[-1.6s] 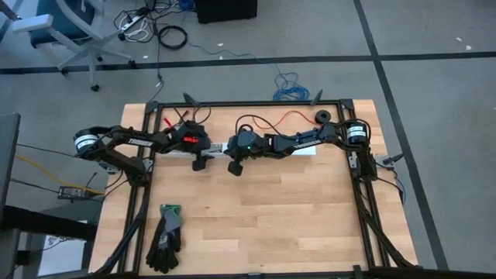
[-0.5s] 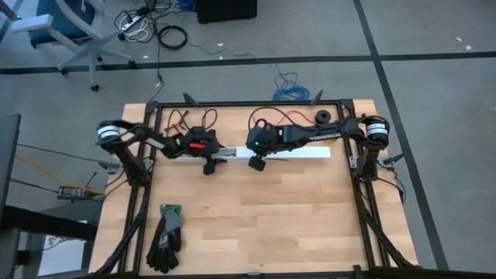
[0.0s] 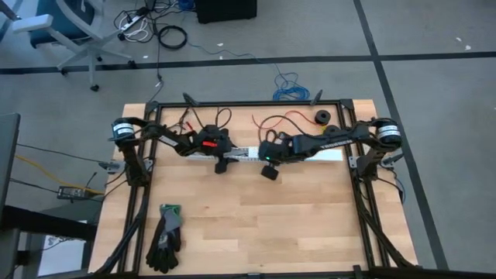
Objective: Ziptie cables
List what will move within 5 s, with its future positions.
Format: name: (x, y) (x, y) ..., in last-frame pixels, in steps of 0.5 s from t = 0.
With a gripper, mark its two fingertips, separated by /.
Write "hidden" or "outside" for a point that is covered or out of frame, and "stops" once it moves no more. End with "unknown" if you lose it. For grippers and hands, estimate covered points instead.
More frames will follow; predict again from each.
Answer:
white slotted cable duct: (264, 155) (268, 156) (271, 157) stops
black zip tie: (215, 130) (219, 131) (223, 131) (224, 131) (225, 131) (225, 131) (225, 131) (226, 131) stops
robot's left gripper: (239, 150)/(239, 161) (242, 151)/(241, 162) (246, 151)/(245, 162) (246, 152)/(245, 162) (246, 152)/(246, 162) (247, 152)/(246, 163) (247, 151)/(246, 163) (250, 148)/(249, 161) (255, 147)/(254, 161) stops
robot's right gripper: (267, 156)/(267, 156) (283, 146)/(283, 146) (266, 154)/(266, 154) (245, 146)/(245, 146) (250, 157)/(250, 157) (244, 147)/(244, 147) (254, 152)/(254, 152) (255, 152)/(255, 152) (258, 155)/(258, 155) (265, 155)/(265, 155) (249, 152)/(249, 152)

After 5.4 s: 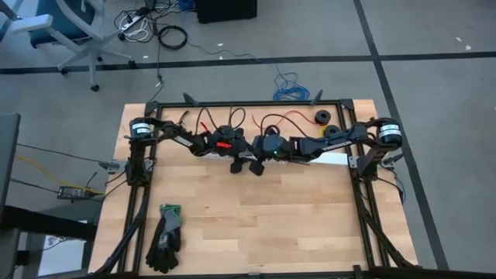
white slotted cable duct: (274, 156) (273, 154) (270, 154) (268, 154) (268, 153) (253, 151) (253, 153) (255, 150) stops
black zip tie: (229, 130) (229, 128) (228, 125) (227, 124) (227, 124) (220, 124) stops
robot's left gripper: (255, 150)/(254, 161) (252, 146)/(251, 159) (247, 147)/(246, 159) (246, 147)/(246, 159) (246, 147)/(246, 159) (247, 147)/(246, 158) (247, 148)/(247, 159) (249, 145)/(249, 156) (251, 143)/(252, 157) (239, 138)/(239, 152) (225, 140)/(227, 154)
robot's right gripper: (247, 149)/(247, 149) (247, 152)/(247, 152) (251, 153)/(251, 153) (260, 151)/(260, 151) (247, 142)/(247, 142) (245, 151)/(245, 151) (244, 148)/(244, 148) (244, 152)/(244, 152) stops

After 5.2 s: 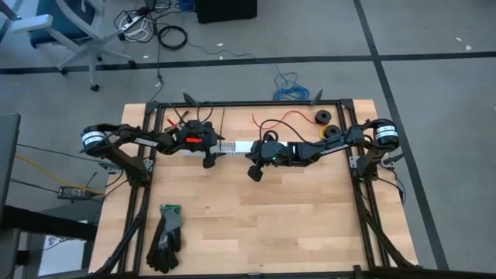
white slotted cable duct: (256, 149) (256, 148) (257, 146) (257, 146) (258, 151) (261, 155) (264, 155) (268, 154) stops
black zip tie: (222, 127) (221, 129) (220, 132) (221, 133) (224, 136) (226, 138) (229, 139) (236, 138) (243, 138) stops
robot's left gripper: (225, 139)/(226, 154) (224, 144)/(225, 158) (225, 145)/(226, 156) (226, 144)/(226, 155) (227, 147)/(227, 158) (231, 150)/(230, 163) (234, 148)/(234, 162) (241, 147)/(241, 161) (247, 148)/(246, 162) stops
robot's right gripper: (245, 156)/(245, 156) (245, 155)/(245, 155) (250, 151)/(250, 151) (230, 152)/(230, 152) (241, 147)/(241, 147) (246, 152)/(246, 152) (252, 153)/(252, 153) (256, 154)/(256, 154) (256, 154)/(256, 154) (260, 151)/(260, 151) (247, 157)/(247, 157)

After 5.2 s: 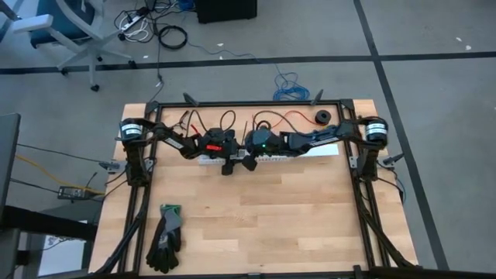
robot's left gripper: (246, 151)/(246, 162) (247, 149)/(246, 163) (249, 142)/(249, 157) (230, 136)/(232, 150) (217, 140)/(220, 154) (218, 139)/(221, 153) (220, 140)/(224, 155) (225, 140)/(230, 155) (228, 135)/(233, 150) stops
robot's right gripper: (242, 147)/(242, 147) (242, 147)/(242, 147) (243, 150)/(243, 150) (245, 155)/(245, 155) (263, 166)/(263, 166) (277, 151)/(277, 151) (273, 153)/(273, 153) stops

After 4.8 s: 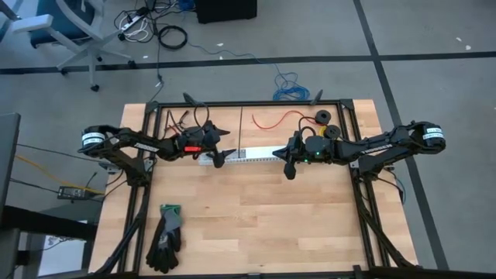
robot's left gripper: (230, 133)/(236, 150) (235, 143)/(236, 161) (234, 144)/(235, 162) (239, 147)/(240, 165) (241, 146)/(242, 164) stops
robot's right gripper: (272, 153)/(272, 153) (272, 155)/(272, 155) (272, 155)/(272, 155) (272, 156)/(272, 156) (272, 159)/(272, 159) (272, 157)/(272, 157) (272, 154)/(272, 154) (273, 155)/(273, 155) (265, 154)/(265, 154) (264, 152)/(264, 152) (247, 152)/(247, 152)

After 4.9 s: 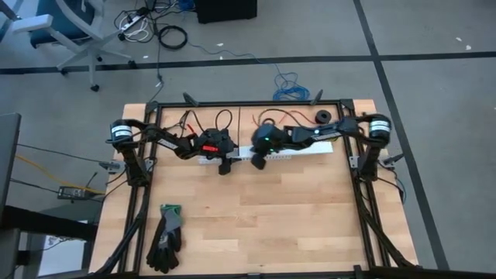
black zip tie: (239, 132) (239, 132) (239, 132) (239, 132) (238, 132) (235, 133) (230, 140) hidden (222, 139) stops
robot's left gripper: (241, 149)/(242, 160) (241, 149)/(242, 160) (241, 149)/(242, 161) (238, 147)/(239, 160) (232, 148)/(234, 160) (232, 149)/(233, 160) (232, 148)/(233, 159) (233, 148)/(234, 159) (231, 145)/(232, 159) (219, 146)/(222, 159) (220, 145)/(222, 159)
robot's right gripper: (254, 153)/(254, 153) (240, 148)/(240, 148) (242, 150)/(242, 150) (243, 151)/(243, 151) (246, 151)/(246, 151) (251, 150)/(251, 150) (231, 152)/(231, 152) (227, 148)/(227, 148) (228, 151)/(228, 151) (236, 148)/(236, 148) (242, 149)/(242, 149)

